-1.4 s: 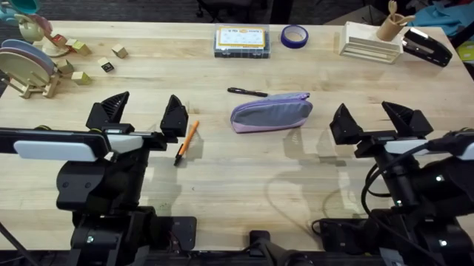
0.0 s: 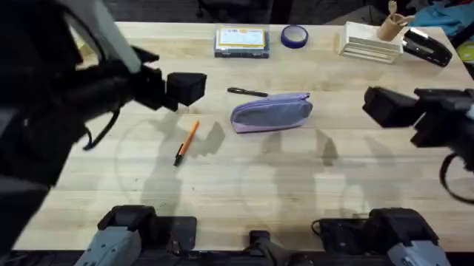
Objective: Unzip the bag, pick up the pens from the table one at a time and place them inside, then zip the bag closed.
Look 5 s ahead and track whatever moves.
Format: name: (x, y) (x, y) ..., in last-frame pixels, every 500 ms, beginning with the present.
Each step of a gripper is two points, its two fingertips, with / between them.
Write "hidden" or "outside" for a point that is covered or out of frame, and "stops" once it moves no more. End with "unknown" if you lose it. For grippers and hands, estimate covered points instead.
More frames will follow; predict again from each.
robot's left gripper: (160, 55)/(199, 71) (198, 64)/(220, 99) (211, 71)/(226, 107) (218, 79)/(230, 112) (239, 95)/(246, 125) (245, 110)/(245, 111) stops
robot's right gripper: (374, 84)/(420, 86) (375, 67)/(420, 71) (374, 67)/(419, 71) (374, 67)/(418, 71) (373, 67)/(418, 71) (373, 67)/(418, 71) (354, 78)/(393, 81) (338, 70)/(359, 82) (326, 77)/(334, 88) (320, 81)/(326, 98) (320, 83)/(329, 101)

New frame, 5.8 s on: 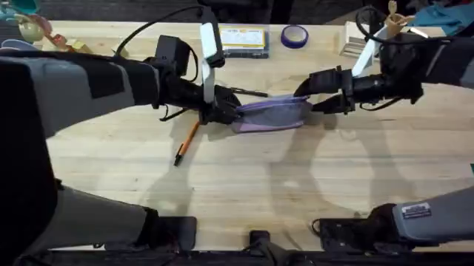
robot's right gripper: (296, 92)/(306, 105) (294, 86)/(300, 100) (295, 81)/(297, 96) (304, 74)/(303, 92) (308, 71)/(304, 91) (317, 73)/(317, 91) (322, 90)/(343, 91) (307, 102)/(333, 87) (310, 97)/(333, 59) (312, 101)/(330, 59) (304, 110)/(316, 74)

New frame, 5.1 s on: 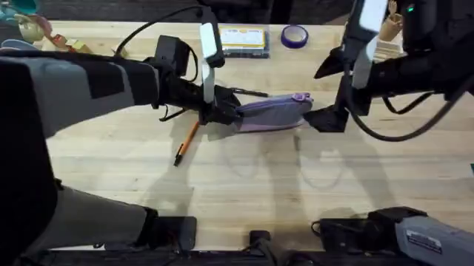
robot's right gripper: (303, 111)/(314, 76) (297, 111)/(304, 80) (298, 101)/(301, 89) (299, 95)/(299, 95) (299, 95)/(299, 95) (301, 90)/(301, 89) (277, 95)/(277, 95) (281, 99)/(282, 87) (300, 119)/(307, 76) (301, 116)/(317, 75) (308, 108)/(336, 71)

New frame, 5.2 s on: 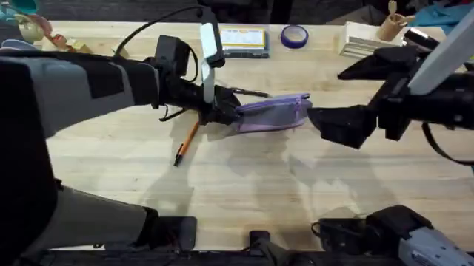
robot's right gripper: (309, 105)/(339, 73) (314, 89)/(348, 81) (313, 87)/(347, 83) (298, 94)/(331, 96) (289, 103)/(323, 105) (281, 102)/(312, 105) (284, 100)/(302, 102) (291, 101)/(298, 102) stops

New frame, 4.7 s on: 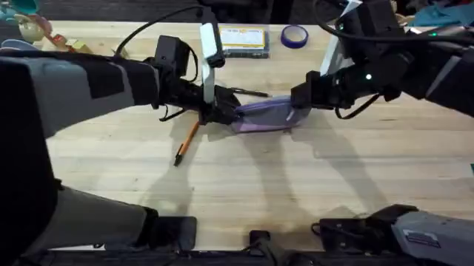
robot's right gripper: (295, 103)/(296, 103) (296, 101)/(296, 101) (299, 97)/(299, 97) (298, 92)/(298, 92) (290, 89)/(290, 89) (268, 91)/(268, 91) (244, 95)/(244, 95) (227, 98)/(227, 98) (222, 105)/(250, 97) (247, 101)/(279, 85) (284, 102)/(314, 73)

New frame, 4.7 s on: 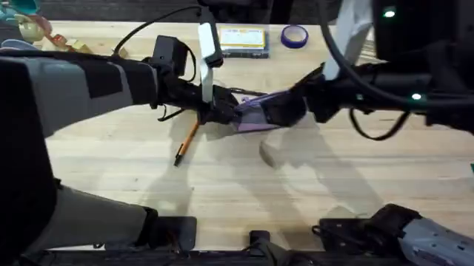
robot's left gripper: (244, 111)/(244, 111) (242, 98)/(248, 125) (242, 90)/(250, 119) (240, 81)/(252, 114) stops
robot's right gripper: (264, 101)/(295, 81) (291, 102)/(318, 67) (293, 101)/(317, 61) (285, 113)/(302, 71) (288, 107)/(302, 68) (295, 106)/(298, 61) (297, 84)/(297, 82) (286, 89)/(286, 89) (277, 94)/(277, 94) (270, 102)/(270, 102) (270, 113)/(267, 96)

